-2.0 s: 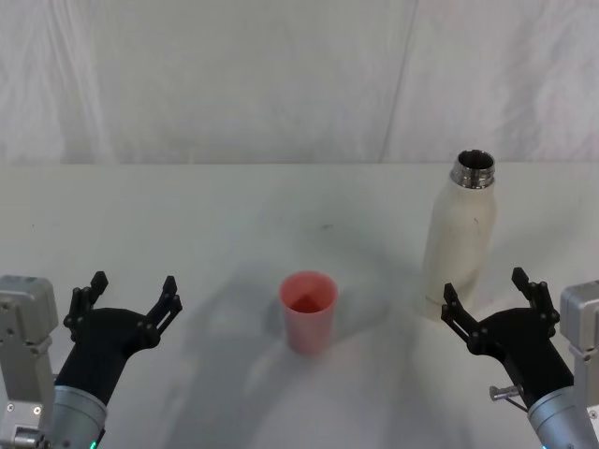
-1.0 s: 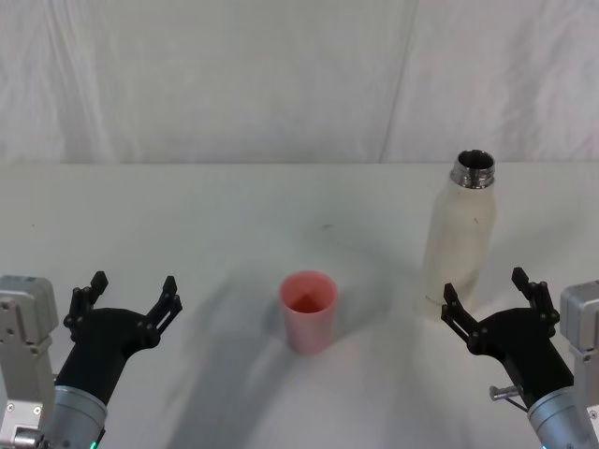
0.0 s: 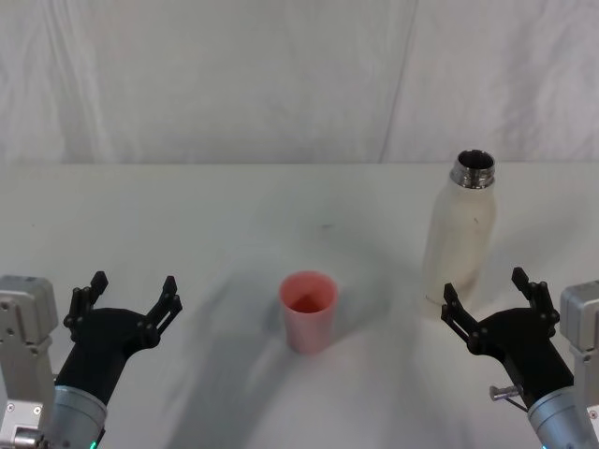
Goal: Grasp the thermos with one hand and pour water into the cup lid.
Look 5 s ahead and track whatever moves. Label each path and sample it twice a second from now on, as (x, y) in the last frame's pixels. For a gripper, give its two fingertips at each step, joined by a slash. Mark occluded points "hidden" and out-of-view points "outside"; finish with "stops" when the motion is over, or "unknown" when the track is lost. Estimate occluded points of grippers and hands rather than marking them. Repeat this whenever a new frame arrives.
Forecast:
robot's right gripper: (449, 285)/(513, 273) (449, 286)/(513, 273) (449, 286)/(513, 273) (450, 284)/(514, 271) (447, 276)/(508, 268) (446, 274)/(506, 265) (442, 272)/(501, 260) (436, 266)/(493, 254) (429, 264)/(485, 252) (426, 259)/(480, 247) (426, 252)/(480, 240)

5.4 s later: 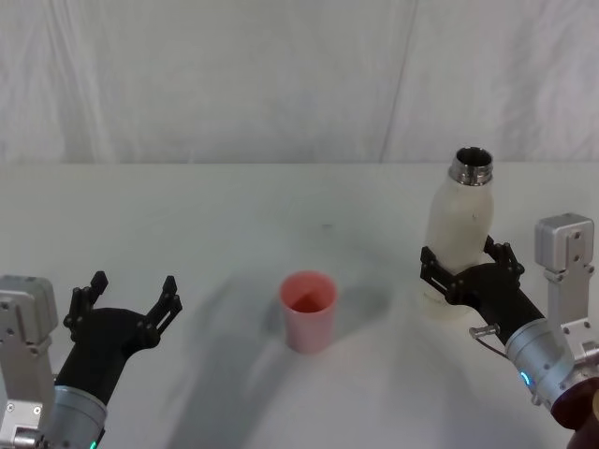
white thermos: (458, 235) (456, 235) (456, 235) (456, 235) (456, 235) (447, 227) (467, 208) (489, 194) (482, 199) (454, 212) (434, 225)
robot's right gripper: (424, 249)/(479, 238) (422, 251)/(475, 240) (423, 251)/(474, 240) (423, 251)/(474, 240) (423, 251)/(474, 240) (416, 244)/(468, 230) (436, 231)/(491, 210) (462, 219)/(520, 190) (455, 227)/(511, 190) (432, 242)/(483, 200) (420, 252)/(465, 205)

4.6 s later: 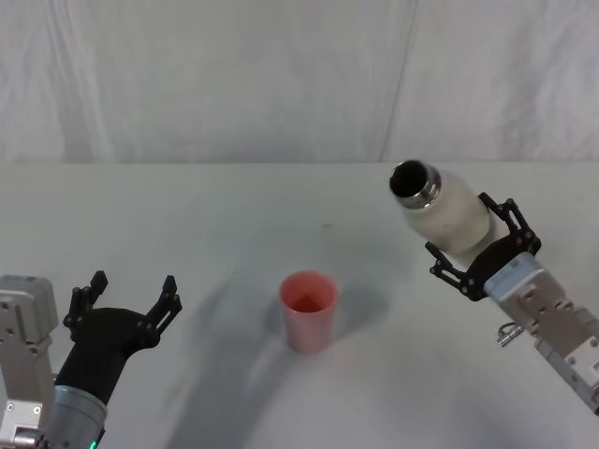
white thermos: (448, 214) (431, 228) (428, 235) (425, 243) (420, 240) (411, 235) (403, 231) (396, 225) (400, 217) (405, 212) (409, 211)
robot's right gripper: (429, 242)/(479, 199) (419, 255)/(462, 208) (416, 261)/(455, 214) (413, 265)/(447, 217) (410, 261)/(439, 213) (403, 255)/(428, 208) (395, 251)/(418, 203) (388, 246)/(409, 199) (395, 236)/(415, 190) (399, 233)/(417, 187) (403, 232)/(420, 186)

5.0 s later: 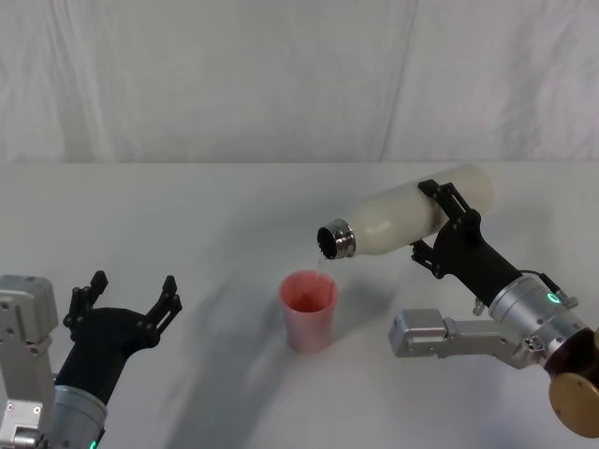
white thermos: (409, 211) (411, 211) (411, 211) (410, 211) (410, 210) (410, 211) (410, 211) (410, 211) (410, 216) (407, 221) (399, 221)
robot's right gripper: (403, 232)/(420, 186) (404, 232)/(422, 187) (405, 232)/(422, 186) (405, 231)/(422, 185) (404, 231)/(421, 185) (404, 230)/(422, 185) (404, 231)/(421, 185) (404, 232)/(420, 186) (405, 237)/(421, 191) (401, 242)/(418, 195) (389, 244)/(413, 193)

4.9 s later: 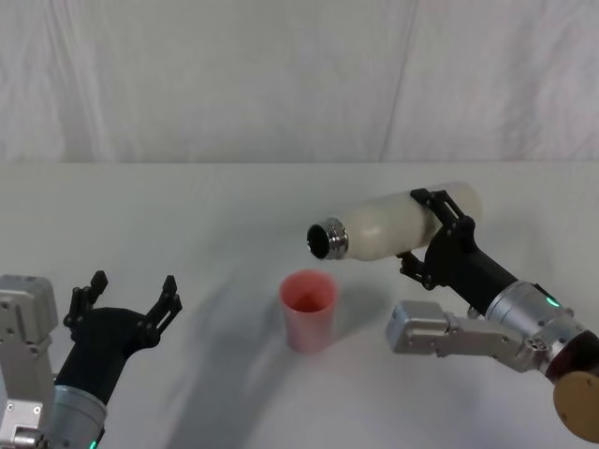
white thermos: (397, 223) (406, 215) (415, 206) (436, 197) (454, 192) (467, 195) (472, 206) (481, 217) (486, 219) (491, 221) (492, 221)
robot's right gripper: (392, 245)/(413, 195) (389, 239)/(421, 187) (402, 234)/(445, 185) (415, 227)/(465, 184) (428, 220)/(483, 185) (436, 222)/(492, 195) (438, 231)/(493, 208) (448, 240)/(503, 221) (458, 249)/(513, 233) (459, 243)/(514, 229) (458, 240)/(512, 226)

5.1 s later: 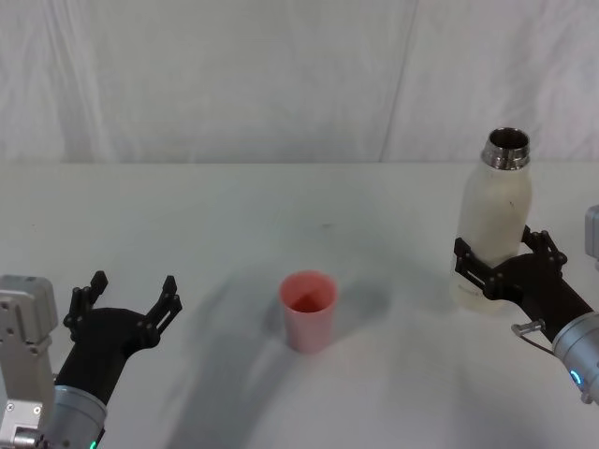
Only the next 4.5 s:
white thermos: (492, 221) (490, 223) (485, 224) (475, 227) (471, 230) stops
robot's right gripper: (458, 240)/(513, 226) (457, 242)/(511, 228) (451, 242)/(505, 228) (442, 243)/(494, 232) (435, 245)/(486, 233) (436, 251)/(486, 240) stops

